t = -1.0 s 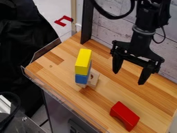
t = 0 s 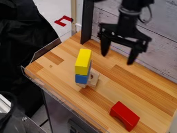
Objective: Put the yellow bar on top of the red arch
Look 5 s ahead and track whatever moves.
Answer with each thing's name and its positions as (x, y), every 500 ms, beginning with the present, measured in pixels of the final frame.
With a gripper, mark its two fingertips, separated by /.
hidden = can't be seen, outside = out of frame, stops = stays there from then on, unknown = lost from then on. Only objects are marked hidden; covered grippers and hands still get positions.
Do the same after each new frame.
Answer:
yellow bar: (83, 62) (83, 62) (83, 62) (83, 62) (83, 62) (82, 61) (81, 57) (103, 69) (126, 101) (127, 103) (127, 105)
black robot gripper: (104, 56)/(129, 64) (89, 57)/(114, 64) (74, 59)/(99, 63) (69, 62)/(93, 65) (71, 64)/(91, 67) (73, 66)/(89, 67) (72, 62)/(90, 63) (95, 76)/(113, 72) (124, 108)/(139, 99) (128, 113)/(142, 104) (130, 116)/(142, 106)

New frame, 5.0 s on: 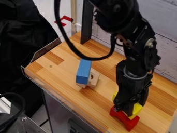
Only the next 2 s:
yellow bar: (127, 105) (128, 107) (130, 109) (127, 111) (127, 112)
black robot gripper: (130, 116)/(142, 106) (131, 119)/(143, 108) (133, 121)/(145, 109) (127, 127)/(144, 111) (127, 114)/(147, 99)

